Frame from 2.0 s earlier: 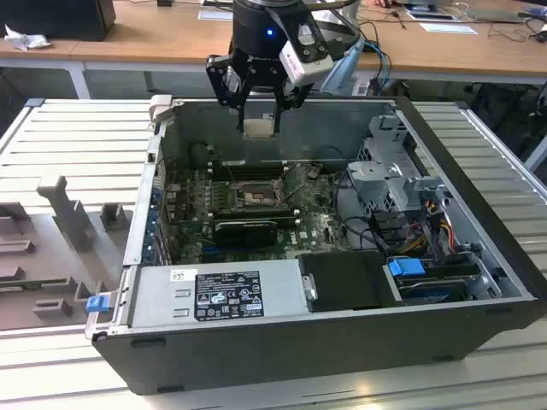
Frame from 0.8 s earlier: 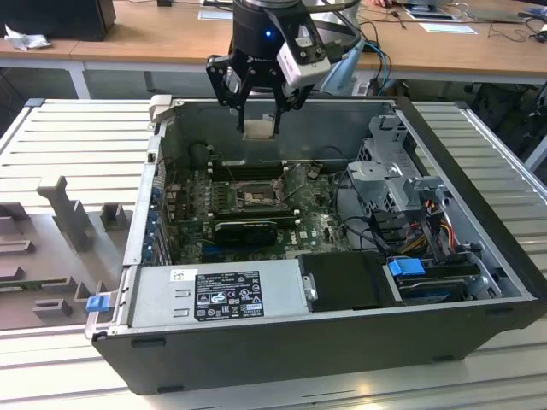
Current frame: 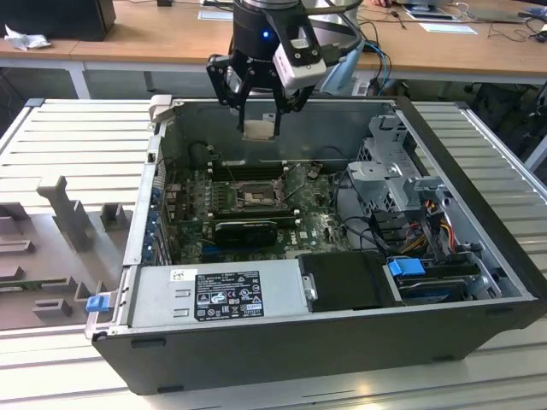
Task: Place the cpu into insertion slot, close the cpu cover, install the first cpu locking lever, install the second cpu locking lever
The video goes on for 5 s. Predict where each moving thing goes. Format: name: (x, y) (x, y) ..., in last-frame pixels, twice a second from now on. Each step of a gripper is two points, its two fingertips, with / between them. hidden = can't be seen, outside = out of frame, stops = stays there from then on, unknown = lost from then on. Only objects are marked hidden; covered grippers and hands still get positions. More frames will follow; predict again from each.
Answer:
gripper: (274, 133)/(244, 130) (274, 133)/(245, 129) (275, 133)/(246, 129) (276, 134)/(247, 128) (276, 135)/(248, 128) (277, 136)/(249, 127) (277, 136)/(250, 127) (277, 137)/(251, 127) (277, 137)/(252, 127) stops

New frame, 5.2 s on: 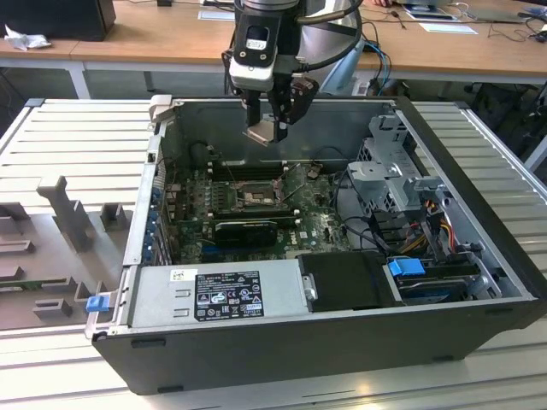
gripper: (278, 140)/(256, 127) (278, 140)/(256, 127) (278, 141)/(257, 127) (278, 141)/(258, 127) (277, 143)/(260, 127) (277, 144)/(261, 127) (277, 144)/(262, 128) (276, 145)/(264, 128) (276, 146)/(265, 129) (275, 149)/(266, 132) (275, 151)/(266, 134)

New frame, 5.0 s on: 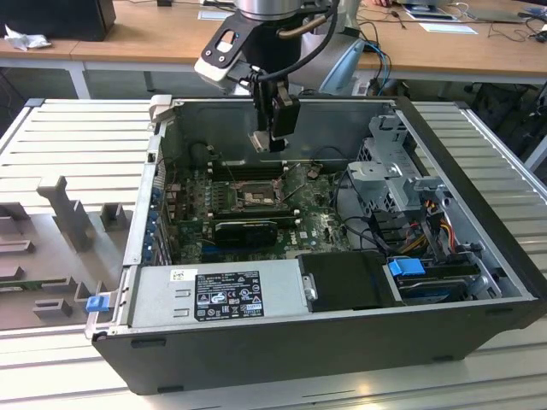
square silver CPU: (268, 141) (268, 143) (268, 143) (268, 145) (268, 147) (268, 148) (268, 149) (268, 151) stops
gripper: (275, 151)/(266, 134) (275, 152)/(266, 134) (274, 154)/(267, 136) (273, 156)/(267, 138) (273, 158)/(267, 140) (273, 159)/(267, 141) (273, 160)/(267, 142) (273, 161)/(267, 143) (273, 163)/(267, 145) stops

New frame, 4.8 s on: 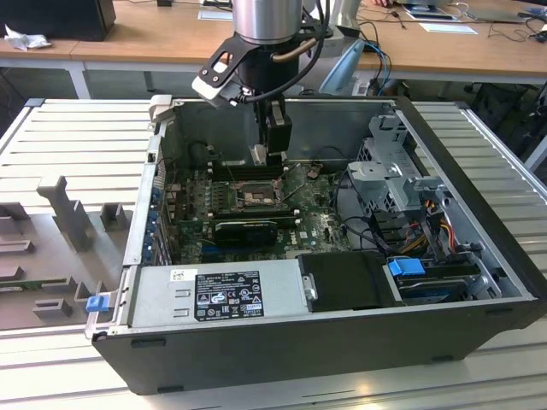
square silver CPU: (268, 154) (267, 155) (267, 156) (268, 158) (268, 159) (268, 161) (268, 163) (268, 165) (268, 166) stops
gripper: (273, 165)/(267, 147) (273, 166)/(267, 148) (272, 168)/(267, 150) (272, 169)/(267, 151) (271, 170)/(268, 152) (271, 172)/(269, 153) (270, 174)/(269, 155) (270, 176)/(268, 157) (270, 178)/(268, 160) stops

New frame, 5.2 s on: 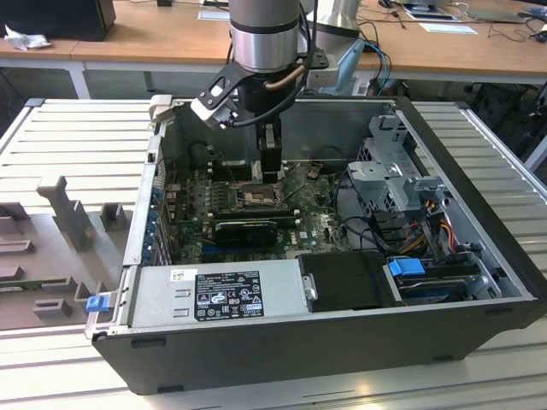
square silver CPU: (268, 171) (267, 172) (267, 174) (267, 177) (267, 181) (267, 186) (266, 190) stops
gripper: (270, 182)/(268, 164) (269, 183)/(268, 164) (268, 185)/(269, 166) (268, 188)/(269, 169) (268, 193)/(266, 174) (267, 197)/(264, 179) (267, 201)/(263, 182) stops

